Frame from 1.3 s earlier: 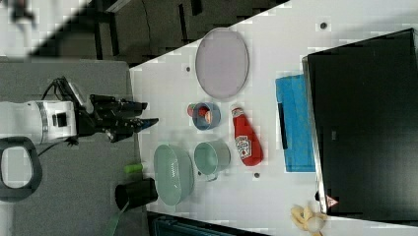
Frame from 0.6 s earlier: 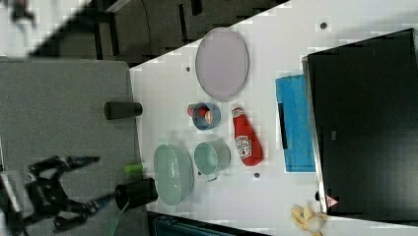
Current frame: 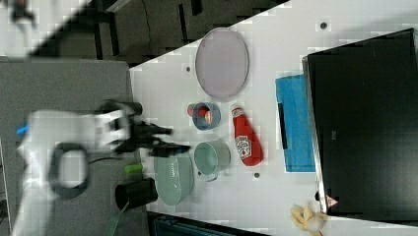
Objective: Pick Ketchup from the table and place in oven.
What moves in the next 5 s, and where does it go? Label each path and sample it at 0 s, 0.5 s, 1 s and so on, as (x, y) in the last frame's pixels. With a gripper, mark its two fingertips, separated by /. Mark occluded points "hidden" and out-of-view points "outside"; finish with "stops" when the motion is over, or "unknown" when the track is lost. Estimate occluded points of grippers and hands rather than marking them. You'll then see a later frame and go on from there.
red ketchup bottle: (247, 138) (247, 138) (246, 138) (240, 135) (234, 133) (219, 129) (201, 125) (226, 125) (264, 125) (303, 125) hidden
black robot gripper: (190, 148)/(172, 131) (217, 138)/(205, 130) (242, 130)/(235, 129) (244, 133)/(234, 132) (245, 136)/(233, 135) (234, 135)/(221, 135) (218, 131)/(203, 132) (240, 131)/(227, 132) (275, 133)/(263, 132) (309, 134)/(299, 132) (294, 134)/(282, 127)

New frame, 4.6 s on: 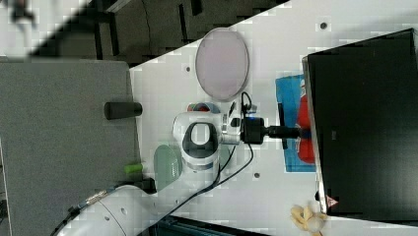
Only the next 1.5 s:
black robot gripper: (313, 134)/(303, 132) (291, 134)/(279, 126) (268, 134)/(255, 120) (255, 134)/(241, 116)

